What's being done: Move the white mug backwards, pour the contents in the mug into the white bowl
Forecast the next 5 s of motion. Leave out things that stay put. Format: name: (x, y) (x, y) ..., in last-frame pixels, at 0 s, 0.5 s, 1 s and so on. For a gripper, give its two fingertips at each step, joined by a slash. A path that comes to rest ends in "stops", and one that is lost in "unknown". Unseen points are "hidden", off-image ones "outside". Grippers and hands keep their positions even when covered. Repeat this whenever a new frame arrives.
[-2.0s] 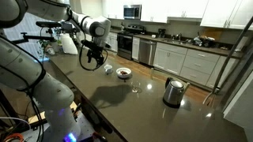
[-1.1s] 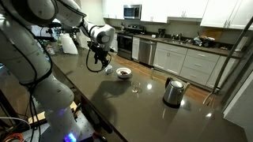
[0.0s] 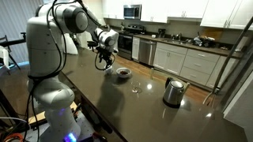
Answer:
gripper: (106, 68)/(101, 63) (109, 66)/(102, 62) (112, 64)/(105, 62) (112, 64)/(106, 62) (111, 66)/(104, 64) (109, 67)/(103, 65) (112, 66)/(105, 64) (114, 65)/(107, 63) (114, 66)/(108, 65) (114, 67)/(107, 66) (113, 68)/(107, 67)

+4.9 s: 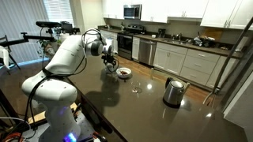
white mug: (108, 69) (108, 69) (108, 70) (106, 71) (104, 73) (104, 76) stops
gripper: (113, 68)/(107, 67) (113, 69)/(106, 68) (112, 69)/(105, 68) (111, 70)/(104, 69) (109, 72)/(102, 71) (109, 74)/(101, 72) (111, 74)/(102, 73) (110, 75)/(101, 73) (108, 74)/(100, 71) (106, 74)/(98, 71) (104, 77)/(96, 73)

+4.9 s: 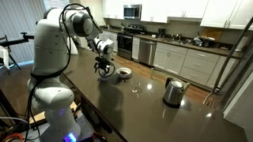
gripper: (104, 76)/(96, 73) (101, 79)/(94, 76) (99, 80)/(94, 78) (98, 80)/(94, 79) (100, 80)/(95, 78) (100, 80)/(98, 80) (101, 80)/(100, 80) (102, 80)/(101, 80) (102, 79)/(101, 79) stops

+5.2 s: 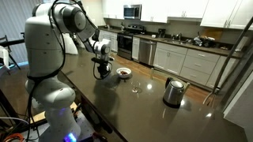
white mug: (108, 74) (108, 72) (108, 70) (109, 69) (109, 68) (110, 67) (111, 66) (112, 65) stops
gripper: (103, 78)/(102, 78) (104, 76)/(103, 76) (104, 73)/(103, 72) (103, 71)/(102, 71) (105, 71)/(104, 70) (106, 67)/(105, 66) (107, 67)/(107, 66) (109, 65)/(109, 64) (110, 64)/(109, 62) stops

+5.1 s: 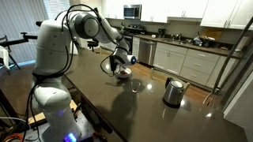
white mug: (114, 64) (116, 64) (116, 64) (116, 64) (115, 64) (113, 63) (115, 62) stops
gripper: (110, 63)/(109, 62) (111, 64)/(111, 62) (111, 64)/(111, 62) (111, 62)/(111, 61) (110, 62)/(110, 60) (108, 60)/(108, 59) (111, 57)/(111, 56) (113, 55)/(113, 54) (113, 55)/(113, 54) (112, 55)/(112, 54) (112, 58)/(112, 56)

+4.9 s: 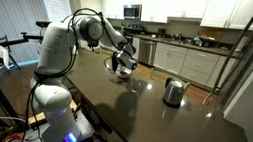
gripper: (112, 57)/(112, 55) (111, 59)/(111, 58) (111, 58)/(111, 57) (110, 57)/(110, 55) (110, 55)/(110, 54) (110, 53)/(110, 52) stops

